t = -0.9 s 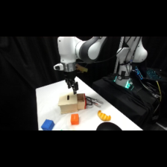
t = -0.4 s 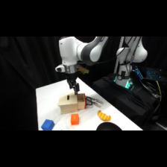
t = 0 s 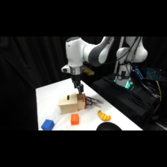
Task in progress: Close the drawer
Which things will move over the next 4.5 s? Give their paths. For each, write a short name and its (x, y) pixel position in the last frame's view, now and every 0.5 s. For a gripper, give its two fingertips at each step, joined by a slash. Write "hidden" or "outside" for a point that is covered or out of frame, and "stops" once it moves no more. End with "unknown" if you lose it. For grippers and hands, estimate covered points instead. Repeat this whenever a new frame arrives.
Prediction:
wooden drawer with red front: (81, 101) (81, 101) (81, 101) (81, 101) (81, 101) (79, 102) (75, 102) (71, 102) stops
gripper: (76, 88)/(80, 94) (83, 86)/(87, 92) (88, 88)/(92, 94) (88, 91)/(91, 98) (86, 93)/(89, 99) (86, 95)/(88, 102) (82, 96)/(83, 103) (76, 97)/(77, 104) (75, 95)/(76, 102) (73, 89)/(75, 96)

